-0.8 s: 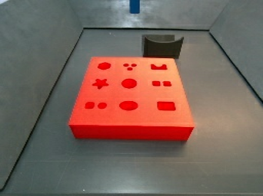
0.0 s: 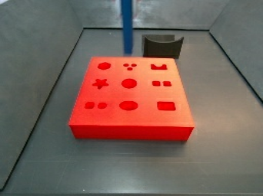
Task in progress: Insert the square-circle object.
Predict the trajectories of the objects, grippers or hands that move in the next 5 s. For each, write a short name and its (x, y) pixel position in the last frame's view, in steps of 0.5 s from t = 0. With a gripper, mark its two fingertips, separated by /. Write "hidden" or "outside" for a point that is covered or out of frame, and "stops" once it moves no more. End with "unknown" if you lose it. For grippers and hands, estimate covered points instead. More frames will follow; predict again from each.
blue square-circle peg: (127, 24) (120, 54) (119, 61) (120, 59) (121, 58) (118, 64) (105, 74) (93, 75) (94, 76) (92, 77) (91, 79)
gripper: (139, 15)/(116, 15) (130, 53)/(110, 50) (128, 68)/(112, 61) (126, 59)/(116, 51) (123, 61)/(119, 50) (119, 66)/(119, 55) (108, 81)/(111, 69) (88, 82)/(93, 68) (91, 81)/(96, 68) (88, 81)/(93, 69) (89, 85)/(93, 72)

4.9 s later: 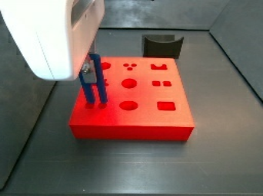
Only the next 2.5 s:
blue square-circle peg: (91, 78) (91, 81) (91, 84) (91, 88) (91, 95) (92, 101)
gripper: (89, 84)/(94, 71) (87, 88)/(91, 74) (86, 90)/(90, 77) (92, 93)/(95, 80) (92, 101)/(95, 88) (91, 107)/(94, 94)

